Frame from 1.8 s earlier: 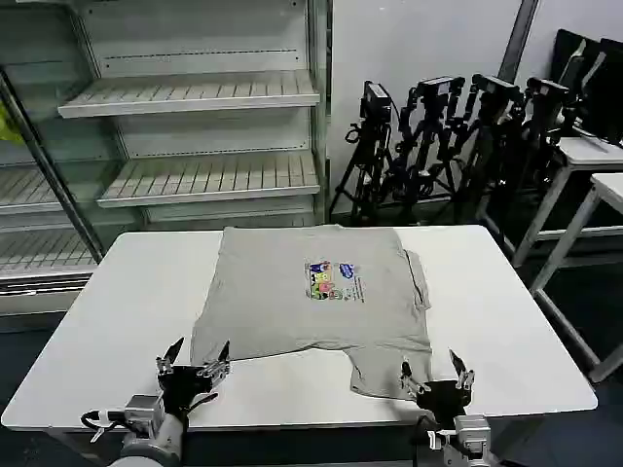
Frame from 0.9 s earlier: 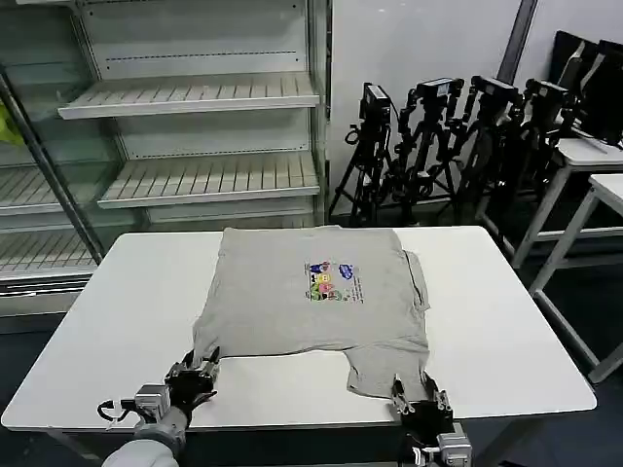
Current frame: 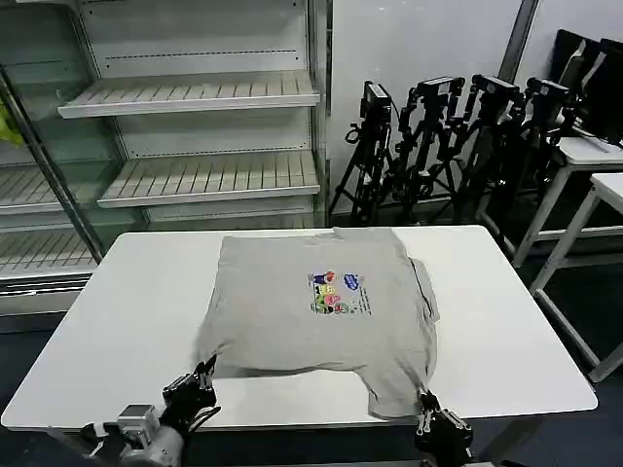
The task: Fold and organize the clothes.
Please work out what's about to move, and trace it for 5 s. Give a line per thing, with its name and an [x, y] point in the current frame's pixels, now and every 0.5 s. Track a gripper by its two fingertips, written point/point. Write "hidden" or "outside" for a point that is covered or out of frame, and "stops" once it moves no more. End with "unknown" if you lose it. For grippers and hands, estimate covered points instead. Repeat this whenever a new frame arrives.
grey printed T-shirt: [325, 311] [320, 320] [319, 308] [318, 298] [319, 297] [320, 297] [321, 297] [322, 302] [326, 322] [330, 339] [332, 342]
robot's left gripper: [211, 355]/[211, 355] [195, 361]/[196, 361] [205, 336]/[205, 336] [208, 311]/[209, 311] [202, 305]/[235, 309] [196, 311]/[230, 314] [212, 332]/[213, 332] [215, 339]/[216, 339] [215, 350]/[215, 350] [195, 380]/[232, 381] [191, 345]/[228, 349]
robot's right gripper: [426, 386]/[426, 386] [439, 367]/[439, 367] [425, 322]/[425, 322] [410, 293]/[410, 293] [381, 290]/[413, 282] [390, 298]/[423, 289] [406, 324]/[406, 324] [407, 336]/[407, 336] [415, 351]/[415, 351] [411, 362]/[448, 353] [419, 307]/[456, 300]

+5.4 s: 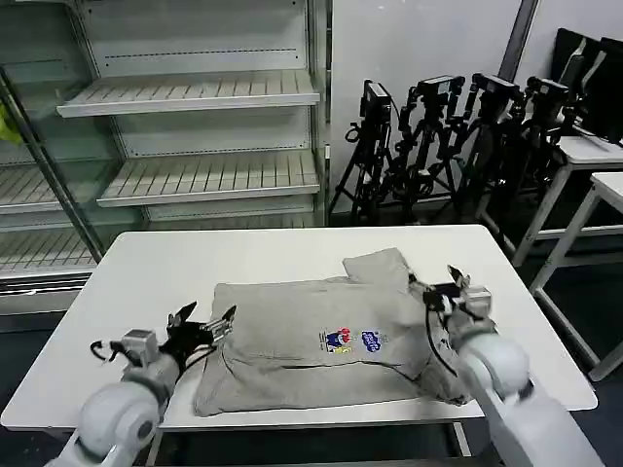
grey printed T-shirt: [332, 342] [332, 342] [332, 342] [332, 342] [332, 343] [332, 344] [332, 347] [332, 358] stops
robot's left gripper: [199, 299]/[233, 302] [215, 276]/[245, 277] [227, 285]/[229, 285] [230, 290]/[231, 290] [232, 291]/[233, 291] [222, 284]/[223, 284] [228, 303]/[229, 303] [231, 336]/[231, 336] [210, 335]/[243, 338] [203, 333]/[236, 334] [199, 356]/[231, 348]
robot's right gripper: [407, 261]/[439, 257] [392, 246]/[420, 243] [401, 258]/[401, 258] [396, 262]/[396, 262] [397, 254]/[397, 254] [406, 243]/[406, 243] [421, 271]/[421, 271] [436, 316]/[436, 316] [419, 333]/[452, 332] [430, 328]/[465, 327] [438, 337]/[475, 337]

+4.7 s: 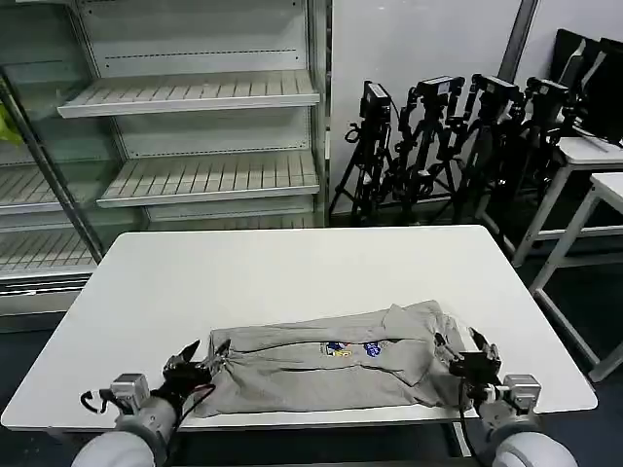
grey printed T-shirt: [332, 363] [332, 363] [332, 363] [331, 364] [280, 363] [260, 361] [300, 359] [311, 360] stops
robot's left gripper: [196, 340]/[230, 338] [217, 356]/[217, 355] [227, 362]/[228, 361] [218, 356]/[219, 356] [146, 342]/[147, 341] [162, 318]/[162, 317] [266, 314]/[266, 313] [317, 327]/[333, 308] [312, 310]/[332, 296] [242, 327]/[267, 318] [230, 347]/[254, 337]
robot's right gripper: [435, 331]/[472, 330] [440, 340]/[478, 340] [441, 342]/[480, 343] [442, 340]/[481, 341] [442, 339]/[481, 341] [441, 346]/[480, 348] [436, 345]/[474, 346] [432, 344]/[470, 345] [426, 343]/[464, 344] [419, 342]/[455, 343] [418, 345]/[454, 345]

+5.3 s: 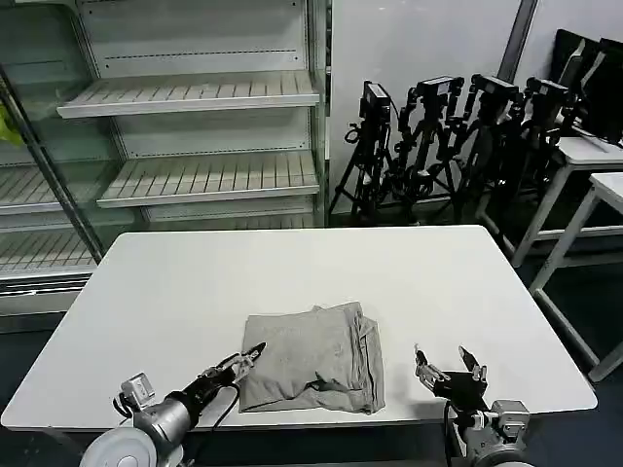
grey printed T-shirt: [312, 361] [313, 361] [313, 361] [300, 359] [199, 343] [213, 332] [273, 324] [323, 325] [330, 325] stops
robot's left gripper: [238, 351]/[260, 341] [261, 345]/[273, 339] [266, 340]/[266, 339] [255, 334]/[256, 334] [160, 311]/[161, 310] [159, 277]/[160, 276] [327, 304]/[328, 304] [364, 293]/[388, 282] [308, 275]/[339, 274] [207, 300]/[248, 302] [198, 323]/[242, 325]
robot's right gripper: [419, 345]/[456, 345] [419, 347]/[456, 348] [419, 347]/[456, 348] [422, 341]/[459, 343] [409, 332]/[444, 333] [399, 329]/[435, 329] [415, 341]/[451, 342] [414, 339]/[451, 340] [417, 326]/[456, 324] [410, 317]/[451, 313] [402, 316]/[444, 310]

